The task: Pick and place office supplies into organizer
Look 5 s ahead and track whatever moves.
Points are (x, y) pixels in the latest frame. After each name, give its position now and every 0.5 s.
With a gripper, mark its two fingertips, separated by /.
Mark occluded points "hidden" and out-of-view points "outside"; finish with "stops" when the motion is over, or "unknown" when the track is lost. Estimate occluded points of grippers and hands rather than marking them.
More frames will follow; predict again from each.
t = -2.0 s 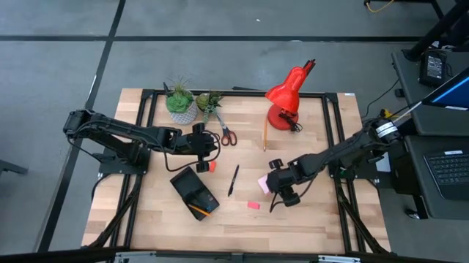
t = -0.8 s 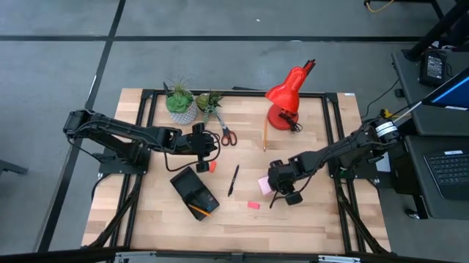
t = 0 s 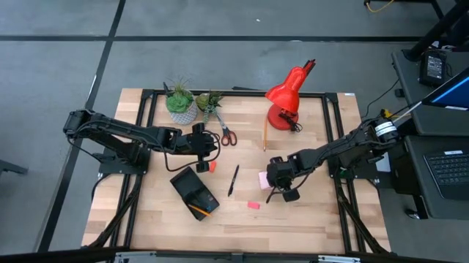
pink sticky note pad: (267, 180) (267, 178) (265, 168) (260, 160) (256, 154) (252, 148) (248, 144) (244, 142) (242, 142) (241, 142) (238, 142)
robot's left gripper: (217, 148)/(217, 148) (217, 148)/(217, 148) (221, 147)/(221, 148) (225, 145)/(225, 149) (232, 147)/(233, 152) (231, 143)/(233, 148) (234, 138)/(236, 142) (235, 137)/(237, 141) stops
robot's right gripper: (275, 186)/(275, 186) (274, 185)/(274, 185) (273, 172)/(273, 172) (268, 167)/(268, 167) (262, 167)/(262, 167) (257, 158)/(257, 158) (257, 149)/(257, 149) (254, 147)/(254, 147) (251, 147)/(251, 147) stops

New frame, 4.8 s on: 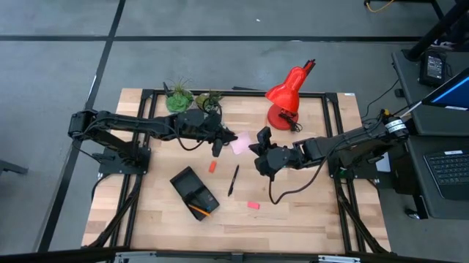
pink sticky note pad: (240, 142) (235, 140) (229, 138) (218, 153) (204, 164) (193, 172) (188, 173) (187, 178) (187, 182) (187, 184) (187, 186)
robot's left gripper: (237, 138)/(237, 138) (235, 136)/(235, 136) (225, 133)/(225, 133) (216, 149)/(216, 149) (200, 161)/(200, 161) (188, 170)/(188, 170) (184, 171)/(184, 171) (182, 175)/(182, 175) (184, 180)/(184, 180) stops
robot's right gripper: (250, 147)/(250, 147) (251, 149)/(250, 144) (256, 153)/(255, 145) (258, 163)/(258, 163) (255, 165)/(255, 165) (251, 165)/(251, 165) (247, 164)/(247, 164) stops

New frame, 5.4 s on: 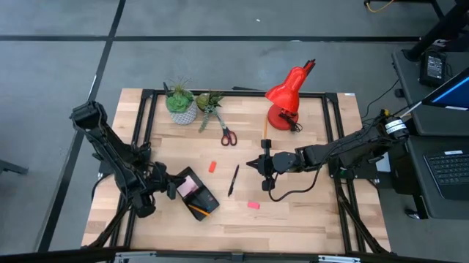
robot's left gripper: (184, 178)/(186, 180) (186, 169)/(188, 173) (199, 163)/(200, 166) (204, 153)/(205, 155) (207, 150)/(207, 150) (208, 157)/(208, 157) (207, 158)/(207, 158) (211, 161)/(212, 162) (211, 161)/(215, 166) stops
robot's right gripper: (247, 164)/(247, 164) (246, 163)/(246, 163) (248, 155)/(248, 155) (252, 152)/(252, 152) (257, 147)/(257, 147) (257, 147)/(257, 147) (257, 141)/(257, 141) (257, 139)/(257, 139) (257, 139)/(257, 139) (259, 140)/(259, 140) (263, 144)/(263, 144)

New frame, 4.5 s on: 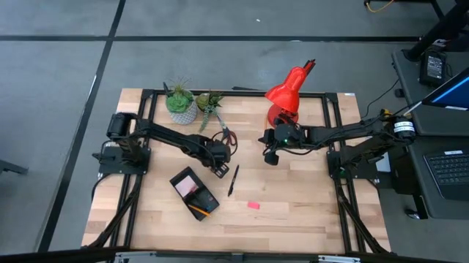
robot's left gripper: (212, 162)/(218, 167) (211, 164)/(217, 168) (212, 162)/(217, 167) (212, 161)/(217, 165) (214, 160)/(217, 163) (215, 162)/(216, 162) (217, 163)/(218, 163) (212, 170)/(212, 171) (210, 177)/(210, 177) (209, 184)/(208, 185) (206, 190)/(206, 191)

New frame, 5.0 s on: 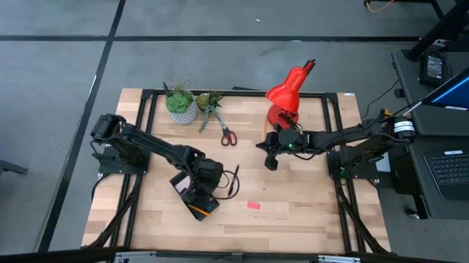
robot's left gripper: (206, 190)/(206, 191) (206, 194)/(205, 194) (205, 195)/(205, 195) (207, 196)/(206, 196) (209, 194)/(207, 196) (210, 194)/(207, 197) (215, 187)/(213, 189) (220, 170)/(220, 170) (220, 161)/(220, 162) stops
robot's right gripper: (256, 146)/(256, 146) (256, 147)/(256, 147) (255, 146)/(255, 146) (255, 146)/(255, 146) (255, 146)/(255, 146) (255, 146)/(255, 146) (255, 146)/(255, 146) (255, 149)/(255, 149) (255, 160)/(255, 160) (262, 187)/(262, 187) (262, 204)/(262, 204)

